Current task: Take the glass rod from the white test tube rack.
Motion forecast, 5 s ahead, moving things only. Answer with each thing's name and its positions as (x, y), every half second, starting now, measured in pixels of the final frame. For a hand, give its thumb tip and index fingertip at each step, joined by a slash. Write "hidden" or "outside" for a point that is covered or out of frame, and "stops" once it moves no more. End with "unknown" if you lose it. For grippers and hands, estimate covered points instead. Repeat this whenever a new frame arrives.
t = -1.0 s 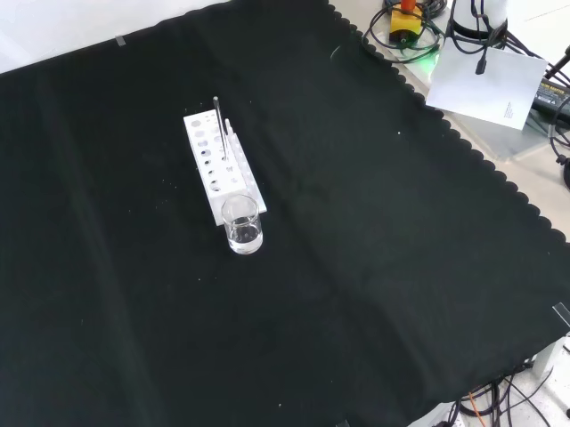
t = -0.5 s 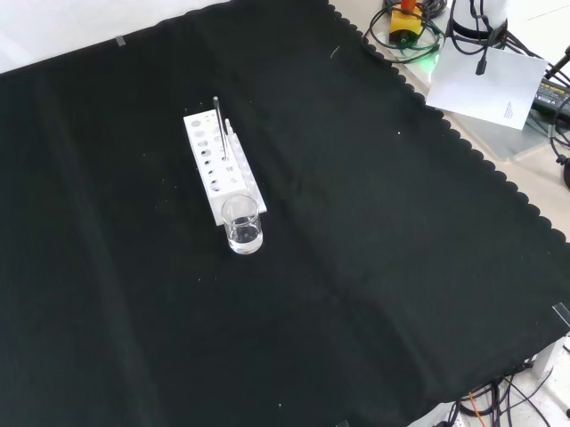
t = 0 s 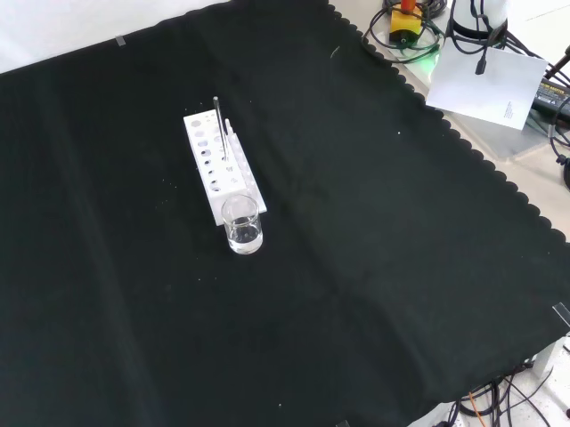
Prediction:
white five-fingered robot hand: outside outside outside (267, 15)/(196, 0) (257, 44)/(189, 28) (249, 67)/(183, 57) (247, 90)/(183, 84) (242, 115)/(183, 113) (240, 115)/(186, 116) (238, 114)/(188, 117) (235, 116)/(195, 119)

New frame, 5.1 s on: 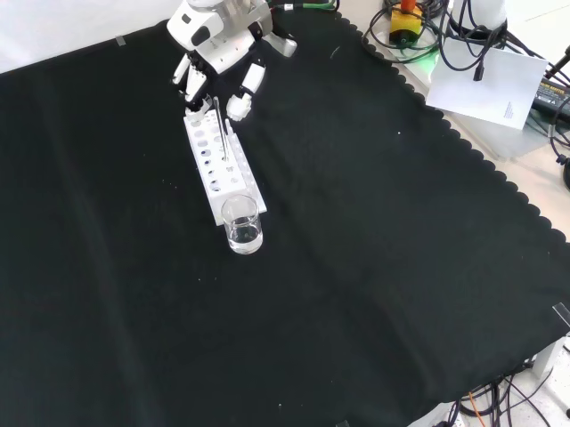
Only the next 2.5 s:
glass rod: (222, 135) (222, 135) (223, 135) (223, 134) (225, 126) (235, 114)
white five-fingered robot hand: (234, 117)/(197, 119) (230, 116)/(203, 118) (228, 114)/(210, 118) (226, 111)/(216, 115) (231, 99)/(219, 102) (247, 78)/(234, 83)

